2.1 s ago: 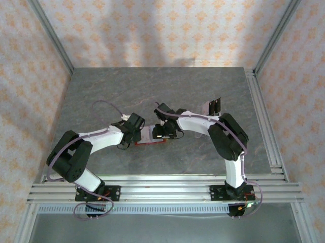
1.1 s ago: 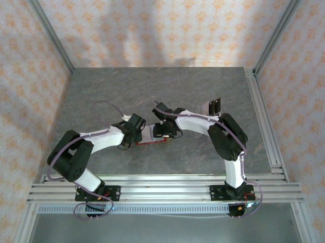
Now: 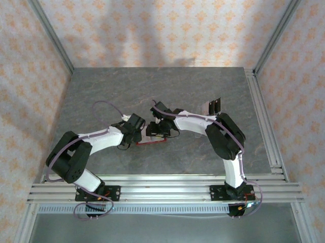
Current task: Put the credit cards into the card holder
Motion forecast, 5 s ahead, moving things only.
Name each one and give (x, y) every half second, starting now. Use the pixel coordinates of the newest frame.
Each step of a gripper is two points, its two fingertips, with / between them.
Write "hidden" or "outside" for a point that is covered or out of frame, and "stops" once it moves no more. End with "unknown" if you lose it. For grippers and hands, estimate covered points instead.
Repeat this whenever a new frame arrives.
robot's left gripper: (126, 136)/(137, 135) (125, 135)/(136, 134) (125, 135)/(135, 134) (125, 135)/(135, 134) (125, 135)/(135, 134) (125, 135)/(135, 134) (125, 135)/(135, 134) (125, 135)/(135, 134) (126, 140)/(137, 140) (134, 145)/(146, 146) (137, 141)/(149, 141)
robot's right gripper: (149, 135)/(156, 136) (151, 131)/(158, 132) (152, 124)/(160, 123) (154, 127)/(162, 127) (155, 125)/(163, 124) (154, 125)/(161, 124) (152, 127)/(160, 127) (147, 130)/(154, 130) stops

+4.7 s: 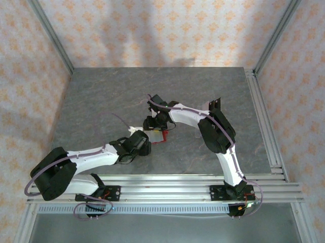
red card holder: (151, 135) (150, 134) (149, 133) (149, 132) (149, 132) (149, 132) (149, 132) (154, 131) (157, 131) stops
robot's left gripper: (136, 145)/(148, 145) (136, 141)/(147, 141) (133, 139)/(145, 138) (131, 137)/(143, 136) (122, 134)/(134, 132) (121, 136)/(132, 134) (120, 136)/(132, 134) (121, 130)/(133, 128) (129, 128)/(141, 127) (137, 131)/(149, 131) (135, 131)/(147, 131)
robot's right gripper: (146, 130)/(153, 130) (146, 130)/(153, 130) (146, 128)/(154, 129) (145, 118)/(152, 119) (147, 122)/(155, 124) (159, 127)/(167, 128) (164, 133)/(167, 132) (173, 126)/(173, 126) (174, 121)/(181, 121) (188, 115)/(196, 115) (192, 119)/(200, 119)

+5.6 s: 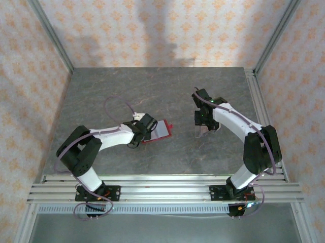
pale pink credit card: (204, 128) (204, 128) (204, 128) (204, 128) (204, 128) (204, 128) (204, 128) (204, 127) (203, 125) hidden (180, 119)
robot's right gripper: (200, 122)/(208, 122) (202, 124)/(210, 124) (203, 123)/(208, 124) (202, 122)/(208, 122) (203, 123)/(209, 124) (204, 124)/(207, 124) (204, 124)/(207, 124) (204, 124)/(207, 124) (206, 123)/(206, 123) (203, 115)/(203, 115) (186, 117)/(186, 117)

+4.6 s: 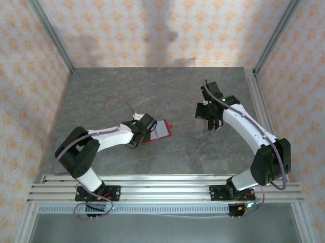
pale pink credit card: hidden (180, 119) (167, 120) (161, 121) (154, 122) (155, 126) (160, 130) (159, 128) (159, 124) (160, 126) (158, 127)
robot's left gripper: (133, 133)/(145, 134) (135, 133)/(146, 135) (131, 133)/(143, 134) (127, 130)/(139, 132) (120, 129)/(133, 128) (120, 133)/(133, 131) (122, 132)/(134, 131) (131, 128)/(143, 128) stops
robot's right gripper: (201, 114)/(201, 114) (183, 118)/(183, 118) (170, 120)/(170, 120) (164, 121)/(164, 121) (157, 120)/(157, 120) (158, 125)/(158, 125) (166, 131)/(166, 131) (163, 125)/(163, 125) (162, 123)/(162, 123) (163, 125)/(163, 125) (161, 126)/(161, 126)

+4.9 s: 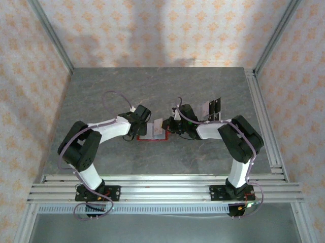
pale pink credit card: (158, 127) (157, 127) (157, 128) (157, 129) (157, 129) (156, 130) (155, 131) (155, 132) stops
robot's right gripper: (161, 126)/(161, 126) (159, 126)/(159, 126) (160, 128)/(160, 128) (160, 128)/(160, 128) (161, 128)/(161, 128) (159, 129)/(159, 129) (159, 130)/(159, 130) (159, 132)/(159, 132) stops

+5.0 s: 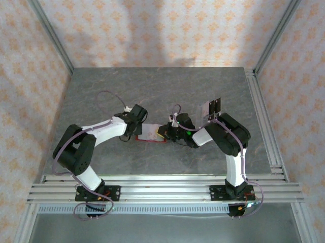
robot's right gripper: (156, 132)/(156, 132) (155, 132)/(155, 132) (153, 130)/(158, 132) (160, 131)/(163, 132) (163, 131)/(163, 131) (158, 133)/(158, 133) (153, 133)/(153, 133) (154, 131)/(154, 131) (155, 133)/(155, 133) (153, 133)/(153, 133) (158, 125)/(164, 125)

